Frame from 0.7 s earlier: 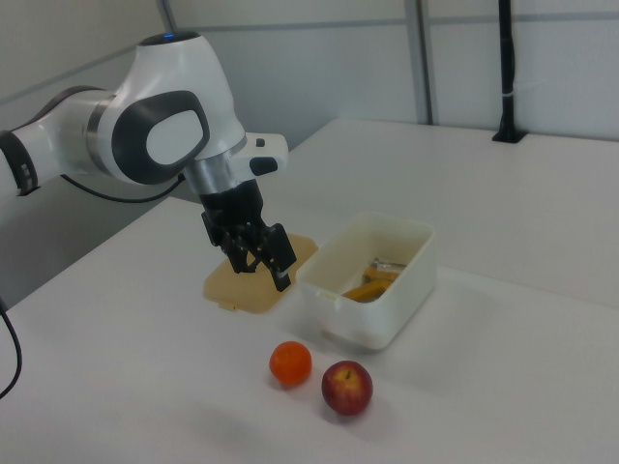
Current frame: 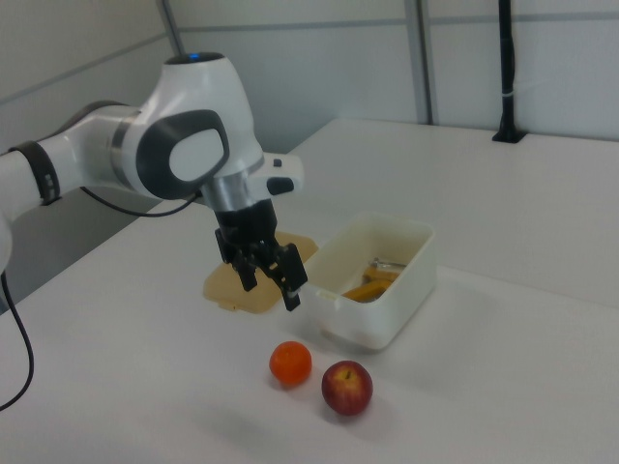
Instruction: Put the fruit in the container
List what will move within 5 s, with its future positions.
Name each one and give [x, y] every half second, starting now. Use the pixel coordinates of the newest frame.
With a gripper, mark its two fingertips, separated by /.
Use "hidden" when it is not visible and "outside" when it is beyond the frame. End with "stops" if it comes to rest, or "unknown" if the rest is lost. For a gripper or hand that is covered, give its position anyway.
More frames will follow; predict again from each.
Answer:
red apple: [347, 388] [347, 388] [346, 388] [348, 354] [350, 311] [349, 271] [358, 278] [369, 299] [371, 304] stops
orange: [290, 362] [290, 362] [290, 362] [290, 362] [290, 362] [290, 362] [290, 362] [290, 362] [289, 357] [287, 350] [293, 329]
gripper: [294, 308]/[255, 291] [335, 374]/[294, 359] [365, 401]/[324, 387] [368, 393]/[330, 381] [372, 311]/[332, 303] [373, 270]/[339, 259] [362, 268]/[328, 254] [321, 321]/[282, 312] [301, 360]/[261, 353] [307, 372]/[267, 368] [306, 327]/[272, 326]

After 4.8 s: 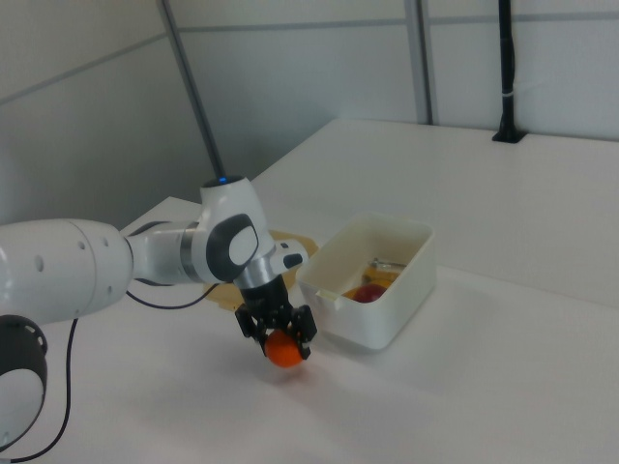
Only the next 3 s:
orange: [285, 346] [306, 299] [326, 251] [331, 274] [335, 287] stops
gripper: [306, 357]/[272, 354] [313, 276]/[279, 275] [346, 264]/[318, 254] [347, 267]/[315, 253] [309, 280]/[275, 269] [296, 277]/[261, 264] [286, 283]/[248, 268]

